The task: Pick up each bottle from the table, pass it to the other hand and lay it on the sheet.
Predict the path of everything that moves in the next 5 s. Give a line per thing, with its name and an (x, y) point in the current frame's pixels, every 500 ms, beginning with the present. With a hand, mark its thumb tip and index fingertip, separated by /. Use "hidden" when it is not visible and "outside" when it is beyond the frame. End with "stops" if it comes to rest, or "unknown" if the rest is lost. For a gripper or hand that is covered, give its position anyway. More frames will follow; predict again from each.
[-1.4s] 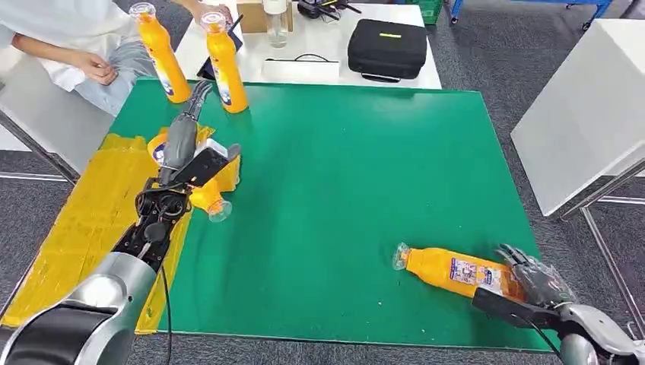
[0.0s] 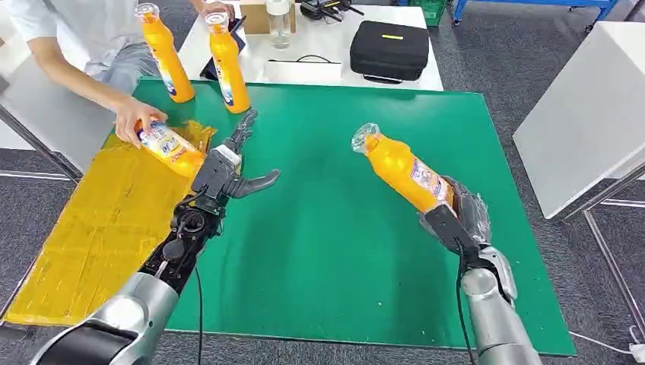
orange juice bottle: (172, 149) (156, 129) (169, 77) (192, 73) stops
orange juice bottle: (409, 174) (401, 162) (354, 152) (302, 163) (298, 164) (296, 166) (294, 165) (279, 144) (257, 143) (229, 146) (186, 164)
left robot hand: (278, 173)/(254, 111) (292, 194)/(275, 132) (306, 200)/(295, 139) (319, 187)/(311, 126) (319, 184)/(309, 127) (319, 185)/(310, 132) (314, 180)/(302, 132) (304, 156)/(277, 115) (267, 160)/(270, 120) (231, 167)/(255, 128) (201, 183)/(212, 145)
right robot hand: (420, 217)/(440, 177) (403, 202)/(431, 168) (348, 198)/(375, 161) (301, 214)/(326, 176) (297, 215)/(322, 180) (294, 220)/(322, 184) (294, 219)/(322, 182) (294, 211)/(328, 150) (319, 205)/(359, 134) (349, 200)/(396, 122) (385, 199)/(438, 124)
human hand on the left: (164, 118)/(147, 132) (141, 98)/(132, 128) (181, 103)/(195, 115) (198, 101)/(207, 115) (171, 93)/(178, 105) (107, 72)/(116, 79) (109, 58)/(116, 71) (105, 62)/(113, 69) (104, 63)/(112, 70) (104, 62)/(111, 69) (105, 54)/(113, 61)
human hand on the right: (210, 19)/(233, 17) (210, 19)/(232, 18) (210, 19)/(232, 18) (210, 19)/(232, 18) (210, 19)/(232, 18) (210, 19)/(232, 18) (210, 18)/(232, 17) (213, 12)/(235, 11) (210, 12)/(233, 10) (194, 11)/(215, 11) (133, 9)/(151, 21)

